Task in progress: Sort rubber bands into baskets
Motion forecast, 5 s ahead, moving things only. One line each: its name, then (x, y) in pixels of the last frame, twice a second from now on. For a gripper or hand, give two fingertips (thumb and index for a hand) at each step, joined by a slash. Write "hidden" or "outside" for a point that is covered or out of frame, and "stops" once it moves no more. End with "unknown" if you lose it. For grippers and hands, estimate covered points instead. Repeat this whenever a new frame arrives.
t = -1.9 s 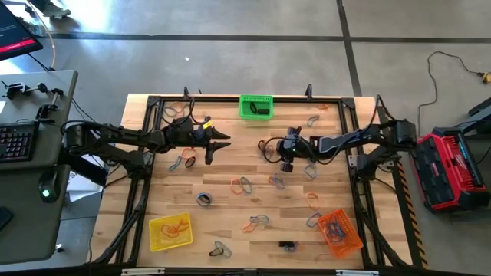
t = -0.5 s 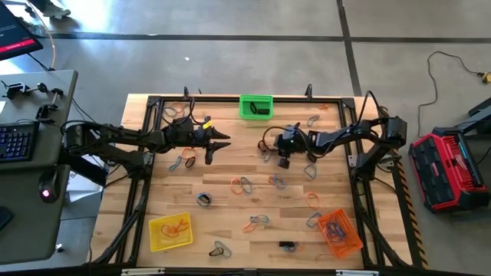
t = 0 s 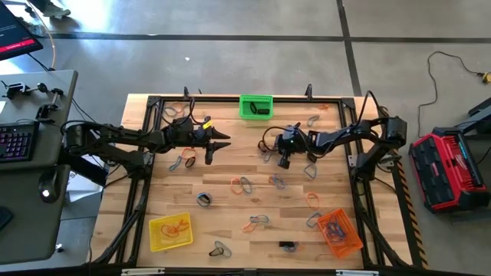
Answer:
orange rubber band: (264, 146) (266, 144) (264, 143) (256, 145) (252, 152) (249, 157) (249, 158) (249, 159) (248, 159) (240, 153) (209, 172)
robot's left gripper: (231, 138)/(231, 144) (231, 139)/(231, 144) (231, 142)/(232, 147) (232, 142)/(233, 150) (240, 148)/(240, 156) (247, 150)/(247, 158) (247, 152)/(247, 160) (249, 157)/(248, 165) (248, 157)/(248, 158) (236, 154)/(236, 154) (207, 172)/(207, 172)
robot's right gripper: (273, 148)/(274, 148) (275, 144)/(275, 144) (270, 141)/(270, 141) (258, 143)/(258, 143) (253, 152)/(253, 152) (253, 155)/(253, 155) (252, 159)/(252, 159) (252, 161)/(252, 161) (252, 159)/(252, 158) (254, 154)/(256, 146) (256, 147)/(256, 147)

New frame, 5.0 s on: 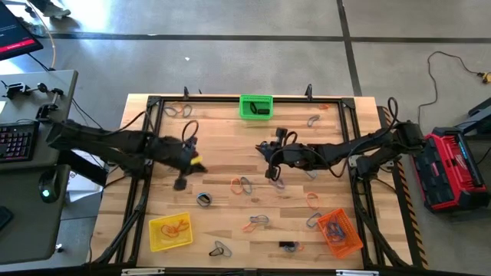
orange rubber band: (209, 172) (188, 207) (173, 232) (171, 233) (170, 235) (169, 238) stops
robot's left gripper: (207, 172)/(207, 172) (176, 215)/(176, 215) (168, 229)/(168, 229) (167, 231)/(167, 231) (167, 227)/(165, 234) (179, 211)/(179, 211) (188, 179)/(188, 179) (186, 165)/(188, 169) (185, 158)/(190, 164) (185, 160)/(189, 166) (194, 165)/(194, 165)

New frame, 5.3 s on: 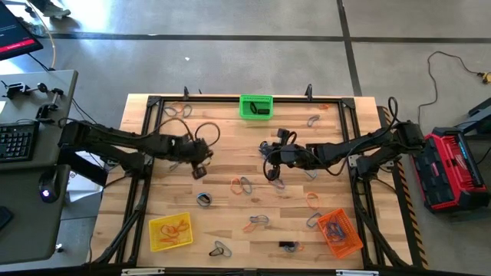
human hand: outside outside (214, 274)/(213, 269) (219, 263)/(222, 255) (220, 260)/(224, 253) (222, 259)/(225, 252) (226, 257)/(223, 248) (223, 257)/(220, 249) (202, 262)/(200, 255) (165, 272)/(163, 267) (148, 272)/(150, 265)
robot's left gripper: (205, 156)/(205, 156) (226, 130)/(226, 130) (243, 107)/(243, 107) (247, 106)/(247, 106) (248, 109)/(248, 109) (247, 111)/(247, 111) (247, 109)/(247, 113) (248, 100)/(249, 106) (237, 90)/(238, 94) (211, 100)/(211, 100) (194, 107)/(195, 108)

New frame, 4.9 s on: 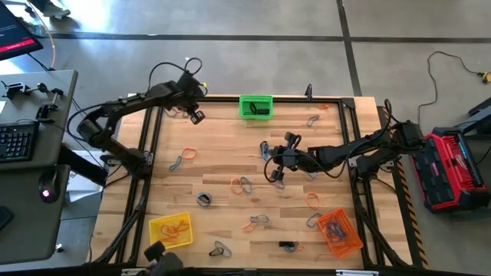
grey rubber band: (186, 111) (186, 111) hidden hidden hidden hidden (245, 144) (250, 147) (254, 148) (255, 145) (259, 143)
robot's left gripper: (195, 107)/(195, 107) (190, 109)/(193, 112) (185, 110)/(189, 114) (188, 113)/(189, 114) (200, 111)/(200, 111) (222, 127)/(222, 127) (238, 143)/(238, 143) (251, 150)/(251, 150) (253, 152)/(253, 152) (254, 147)/(254, 147) (251, 144)/(251, 149)
robot's right gripper: (267, 151)/(268, 151) (267, 152)/(267, 152) (267, 152)/(267, 152) (268, 151)/(268, 151) (267, 151)/(267, 151) (263, 150)/(264, 149) (258, 148)/(261, 141) (257, 147)/(260, 140) (258, 142)/(259, 139) stops

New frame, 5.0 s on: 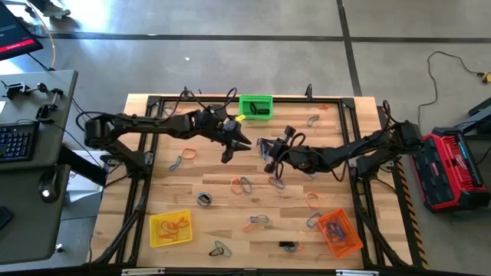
grey rubber band: (259, 143) (267, 154) (293, 179) hidden hidden hidden hidden hidden (334, 225) stops
robot's left gripper: (251, 144)/(251, 149) (251, 141)/(251, 146) (248, 140)/(248, 145) (248, 140)/(248, 144) (248, 139)/(248, 144) (248, 140)/(248, 144) (248, 140)/(248, 144) (248, 140)/(248, 145) (248, 140)/(248, 144) (244, 143)/(244, 143) (221, 158)/(221, 158)
robot's right gripper: (261, 140)/(261, 140) (268, 151)/(268, 151) (296, 175)/(296, 175) (332, 203)/(332, 203) (337, 214)/(337, 214) (338, 218)/(338, 218) (343, 223)/(343, 223) (339, 227)/(342, 221) (326, 214)/(326, 214) (295, 177)/(295, 177) (278, 165)/(278, 165)

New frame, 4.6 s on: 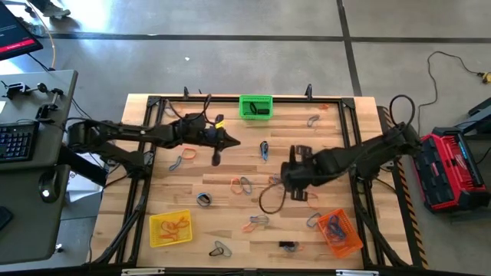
robot's left gripper: (241, 144)/(241, 144) (216, 166)/(216, 166) (195, 187)/(195, 189) (196, 190)/(196, 195) (198, 197)/(199, 202) (198, 198)/(199, 203) (197, 194)/(198, 198) (194, 196)/(194, 196) (201, 187)/(201, 187) (201, 187)/(201, 192) (201, 190)/(201, 194)
robot's right gripper: (291, 173)/(291, 173) (277, 164)/(277, 164) (272, 164)/(272, 164) (271, 164)/(271, 164) (271, 166)/(271, 166) (270, 166)/(270, 166) (270, 166)/(270, 166) (270, 166)/(270, 166) (271, 169)/(271, 169) stops

